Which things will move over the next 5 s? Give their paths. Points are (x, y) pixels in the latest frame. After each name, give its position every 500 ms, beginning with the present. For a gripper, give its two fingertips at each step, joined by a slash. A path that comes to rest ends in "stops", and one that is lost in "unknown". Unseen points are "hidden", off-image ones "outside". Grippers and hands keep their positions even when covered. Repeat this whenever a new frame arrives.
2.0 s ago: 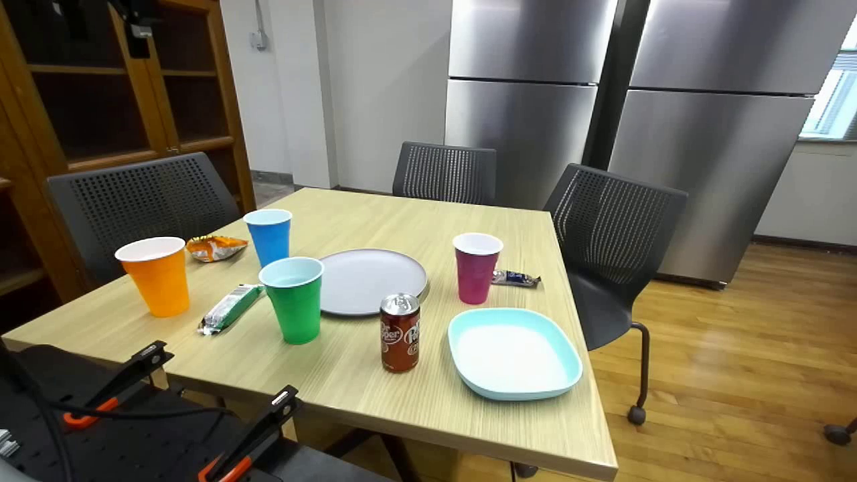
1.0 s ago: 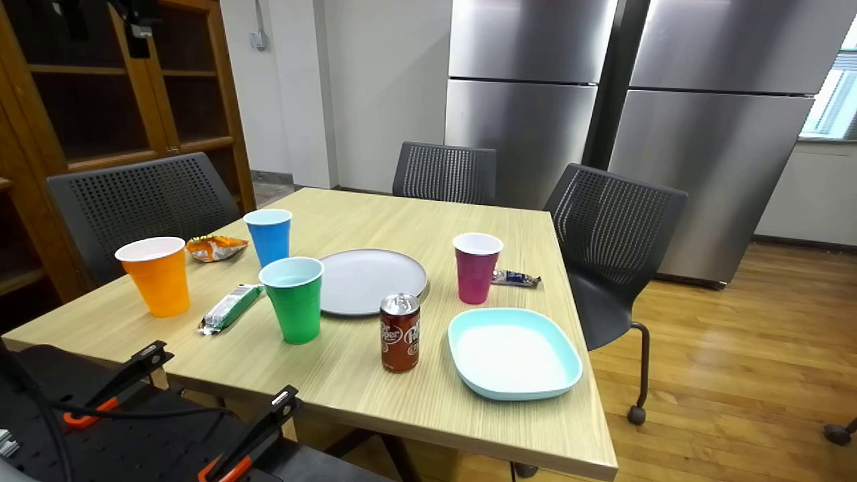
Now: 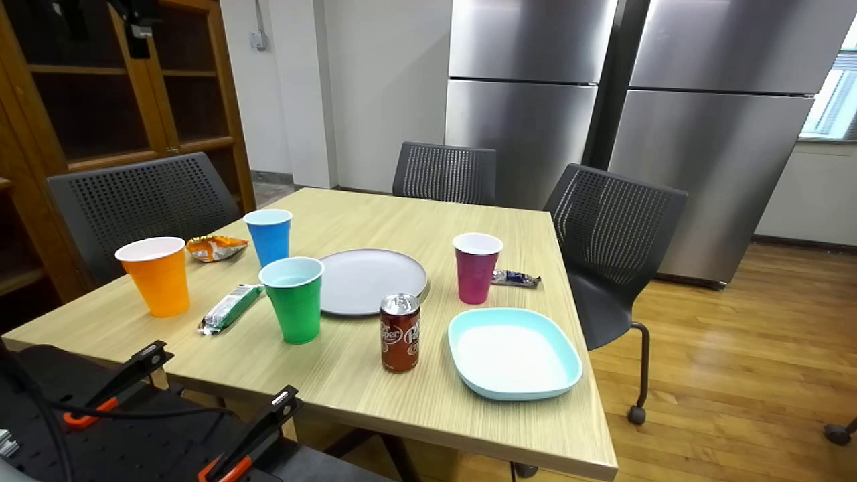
orange plastic cup: (158, 276) (158, 276) (158, 276) (158, 276) (158, 276) (158, 276) (158, 276) (158, 276) (157, 276) (154, 270) (152, 246)
gripper: (144, 57)/(85, 42) (146, 90)/(87, 80) (165, 134)/(112, 125) (180, 190)/(131, 181) (192, 228)/(147, 220) (197, 247)/(154, 239) (193, 259)/(150, 253) (189, 265)/(152, 260) (177, 268)/(166, 266) (172, 263)/(169, 263) (165, 233)/(163, 232)

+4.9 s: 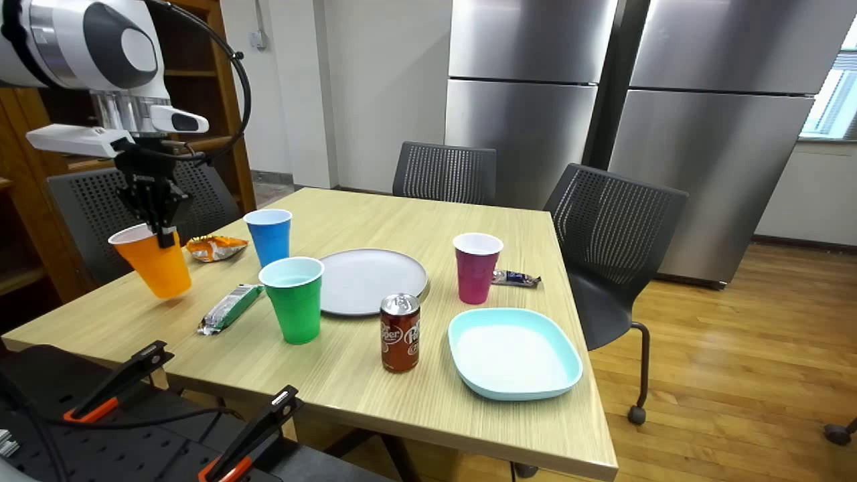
orange plastic cup: (153, 258) (152, 212) (151, 165) (199, 140) (247, 144) (295, 151) (331, 167) (350, 191) (359, 212) (364, 229) (370, 234)
gripper: (168, 246)/(165, 246) (157, 196)/(154, 195) (169, 152)/(167, 152) (219, 127)/(217, 127) (280, 118)/(278, 118) (318, 138)/(316, 137) (350, 160)/(348, 160) (367, 186)/(365, 185) (373, 211)/(372, 210) (377, 224)/(376, 224) (383, 229)/(379, 227)

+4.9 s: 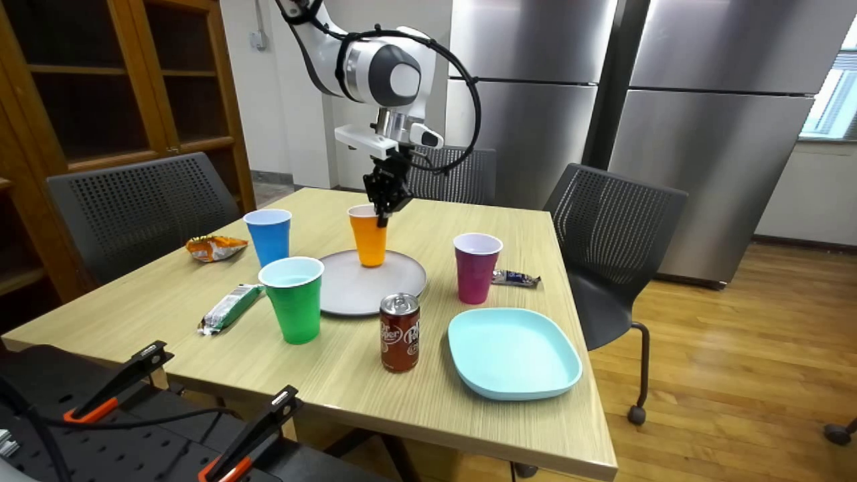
gripper: (382, 228)/(380, 227) (393, 228)/(375, 219) (406, 198)/(375, 186) (398, 173)/(362, 164) (397, 175)/(361, 165) (386, 179)/(350, 170) (352, 190)/(314, 182) (332, 201)/(293, 195) (320, 211)/(280, 206) (314, 224)/(273, 219) (310, 230)/(276, 227)

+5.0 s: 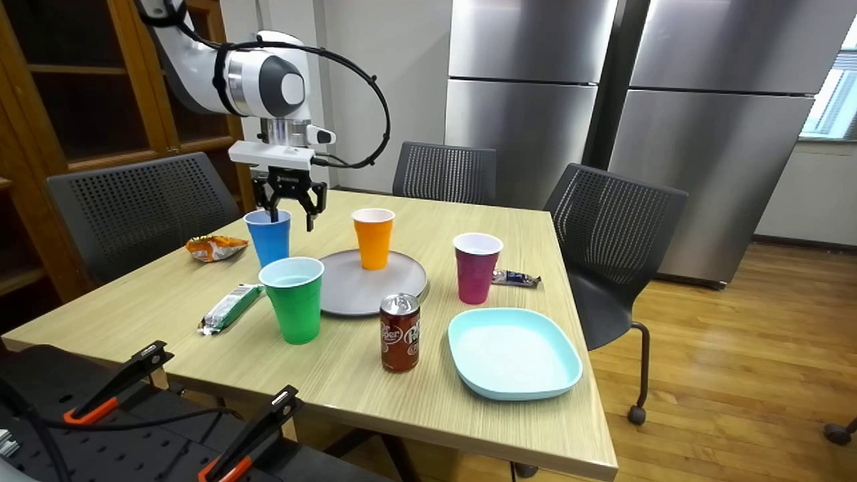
blue plastic cup: (270, 238) (272, 239) (273, 233) (275, 226) (277, 218) (289, 219) (303, 221) (316, 223) (322, 233) (327, 243) (329, 248)
gripper: (310, 230)/(276, 227) (296, 232)/(286, 231) (290, 231)/(288, 230) (282, 228)/(280, 227) (296, 213)/(294, 213) (306, 209)/(304, 208) (322, 213)/(320, 213) (336, 217)/(334, 217) (342, 230)/(341, 229) (345, 238)/(343, 237) (355, 236)/(335, 232)

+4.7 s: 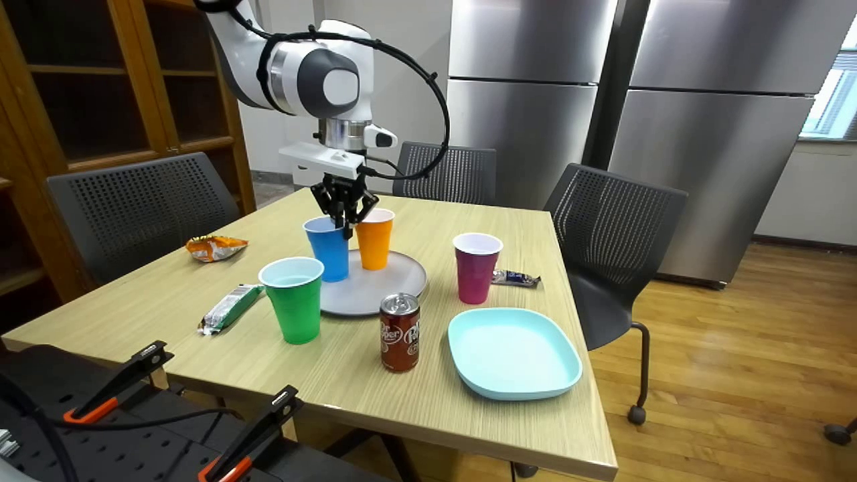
gripper: (348, 238)/(340, 236) (362, 228)/(331, 222) (377, 211)/(336, 204) (406, 203)/(364, 196) (442, 204)/(399, 199) (458, 218)/(416, 214) (473, 226)/(430, 221) (473, 226)/(430, 221) (471, 232)/(429, 226) (472, 240)/(430, 234) (470, 246)/(432, 241)

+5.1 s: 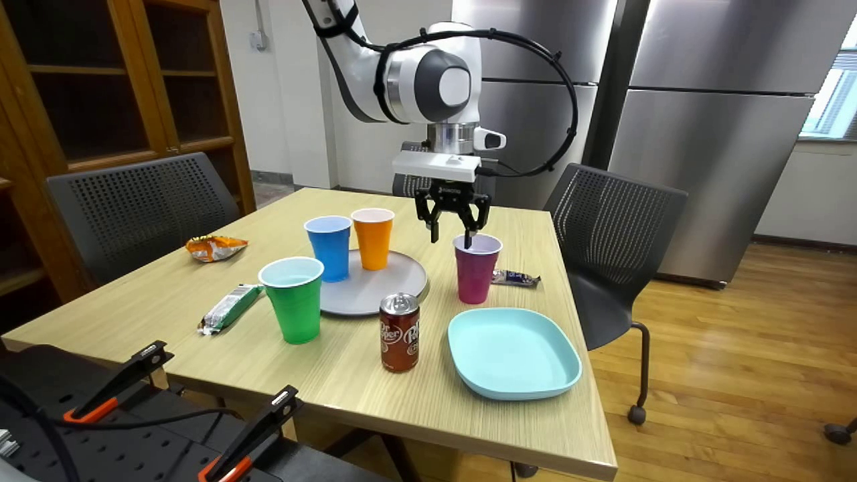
purple plastic cup: (475, 266) (473, 266) (475, 263) (474, 256) (462, 245) (445, 237) (420, 238) (403, 246) stops
gripper: (468, 248)/(435, 243) (456, 248)/(449, 247) (459, 245)/(457, 244) (464, 238)/(461, 238) (451, 227)/(449, 227) (428, 216)/(426, 217) (403, 219)/(400, 219) (386, 227)/(384, 227) stops

